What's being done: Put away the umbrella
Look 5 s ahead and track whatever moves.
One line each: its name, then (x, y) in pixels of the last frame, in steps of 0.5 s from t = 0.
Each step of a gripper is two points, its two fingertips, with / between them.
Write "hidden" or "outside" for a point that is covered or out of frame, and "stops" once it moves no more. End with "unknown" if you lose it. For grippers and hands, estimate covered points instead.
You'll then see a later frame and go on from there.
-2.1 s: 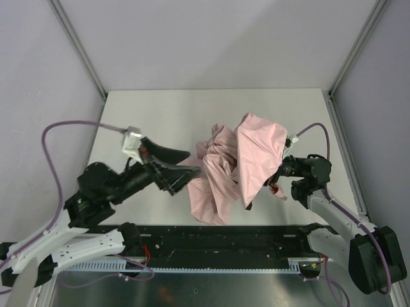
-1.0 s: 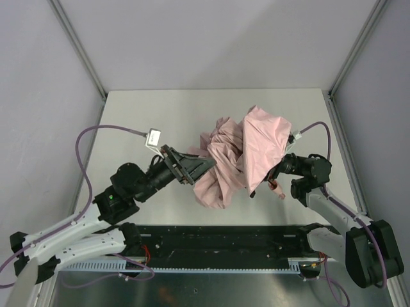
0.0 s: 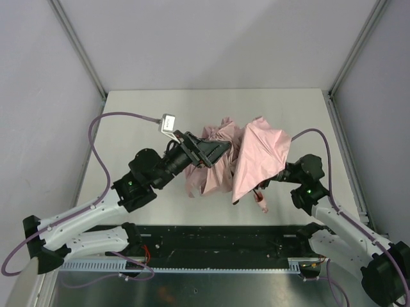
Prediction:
pink umbrella: (239, 159) (235, 160) (223, 154) (192, 142) (192, 155) (196, 163) (198, 167) (196, 168) (190, 169) (184, 174) (177, 179)
robot's left gripper: (218, 140)/(231, 142) (226, 138)/(227, 138) (209, 139)/(209, 139) (174, 131)/(174, 131) (187, 141)/(187, 141) (194, 152)/(195, 152) (196, 153)/(196, 153) (205, 162)/(205, 162) (208, 173)/(208, 173) (209, 181)/(208, 182) (210, 182)/(209, 183)
robot's right gripper: (231, 178)/(231, 174) (229, 181)/(229, 177) (229, 179)/(234, 167) (244, 171)/(255, 162) (238, 174)/(244, 155) (227, 169)/(236, 153) (231, 178)/(240, 159) (211, 169)/(222, 153) (207, 188)/(208, 166) (195, 200)/(188, 173) (191, 199)/(185, 185)

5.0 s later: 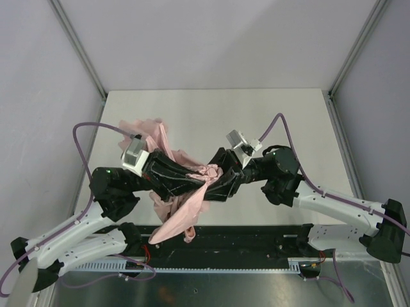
pink umbrella: (177, 179) (198, 175) (217, 172) (225, 170) (229, 165) (238, 155) (244, 150) (239, 138) (234, 128) (231, 140) (228, 150)
robot's left gripper: (210, 180)/(209, 181) (216, 168)/(208, 195) (188, 148)/(195, 170) (199, 178)/(207, 193) (207, 187)/(208, 188) (177, 152)/(177, 152) (166, 146)/(183, 155) (133, 145)/(156, 150) (137, 163)/(153, 168) (145, 168)/(160, 172) (169, 185)/(181, 182)
robot's right gripper: (190, 197)/(186, 186) (200, 190)/(198, 179) (234, 171)/(235, 164) (247, 182)/(244, 173) (249, 164)/(248, 156) (251, 163)/(253, 155) (251, 157)/(255, 151) (280, 97)/(290, 94) (218, 151)/(219, 146) (214, 172)/(217, 166) (209, 172)/(213, 165)

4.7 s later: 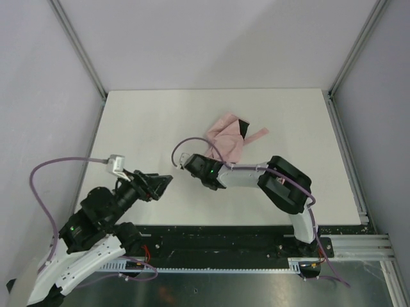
pink umbrella: (229, 146) (227, 153) (223, 157) (224, 161) (226, 167) (224, 173) (217, 172) (214, 170) (210, 169) (207, 169) (205, 169)
robot's left gripper: (158, 173)/(171, 175) (175, 195)/(189, 186) (180, 189)/(188, 172) (189, 181)/(196, 164) (198, 174)/(199, 172) (196, 179)/(198, 176) (186, 180)/(188, 177) (184, 181)/(186, 177) (178, 183)/(180, 178) (167, 178)/(171, 160) (180, 190)/(186, 172)
robot's right gripper: (214, 173)/(217, 165) (202, 175)/(207, 168) (198, 178)/(202, 172) (197, 182)/(201, 175) (198, 184)/(202, 177) (203, 193)/(213, 180) (197, 198)/(209, 183) (194, 195)/(202, 182) (191, 191)/(192, 188) stops

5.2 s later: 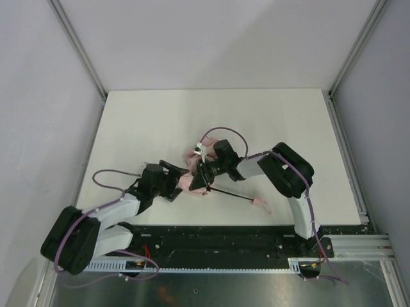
pink umbrella: (205, 169) (206, 168) (211, 166) (213, 166) (210, 166) (205, 168) (207, 169) (209, 169) (212, 169) (216, 165) (213, 165)
robot's left gripper: (181, 188)/(188, 171) (186, 177)/(186, 175) (185, 178)/(185, 178) (184, 181)/(184, 181) (181, 181)/(181, 179) (175, 182)/(179, 164) (181, 193)/(188, 175) (187, 184)/(191, 175) (189, 176)/(189, 176) (189, 178)/(189, 178) (184, 180)/(185, 179)
robot's right gripper: (191, 189)/(192, 187) (193, 186)/(194, 184) (195, 191)/(207, 179) (189, 190)/(198, 175) (190, 183)/(191, 182) (193, 183)/(193, 182) (196, 184)/(197, 184) (198, 182)/(198, 182) (198, 179)/(200, 178) (192, 187)/(203, 174) (195, 182)/(199, 178)

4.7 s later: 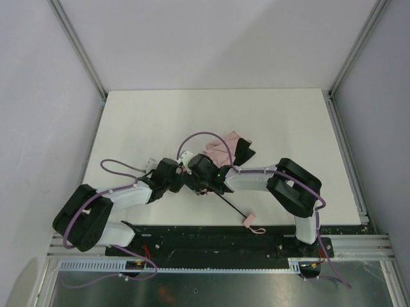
robot's left gripper: (187, 179)/(187, 179) (178, 187)/(184, 169) (180, 186)/(186, 167) (186, 179)/(190, 170) (188, 174)/(188, 173) (189, 175)/(189, 174) (188, 176)/(188, 175) (185, 178)/(188, 168) (182, 186)/(188, 167) (190, 177)/(194, 165) (190, 176)/(192, 171)
robot's right gripper: (194, 185)/(204, 173) (193, 180)/(196, 177) (194, 181)/(196, 179) (196, 181)/(197, 180) (194, 180)/(199, 177) (190, 188)/(202, 172) (193, 182)/(202, 172) (196, 175)/(197, 175) (196, 173)/(196, 172) (196, 174)/(196, 174) (194, 176)/(199, 173)

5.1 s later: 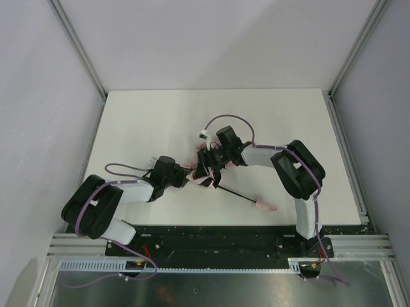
pink umbrella: (213, 164) (213, 164) (215, 162) (212, 163) (212, 165) (215, 168) (214, 167) (209, 167) (210, 168) (211, 172) (209, 175)
robot's left gripper: (190, 175)/(192, 171) (190, 176)/(192, 171) (190, 176)/(191, 172) (187, 182)/(192, 164) (191, 181)/(195, 169) (193, 175)/(193, 175) (191, 175)/(191, 174) (181, 180)/(186, 162) (188, 181)/(194, 163) (192, 175)/(193, 172) (191, 175)/(192, 171)
robot's right gripper: (194, 177)/(202, 173) (198, 181)/(209, 165) (196, 180)/(200, 174) (197, 175)/(198, 174) (198, 179)/(199, 178) (192, 189)/(204, 177) (198, 182)/(200, 179) (196, 179)/(198, 177) (194, 179)/(196, 178) (195, 183)/(197, 182) (216, 161)/(233, 163)

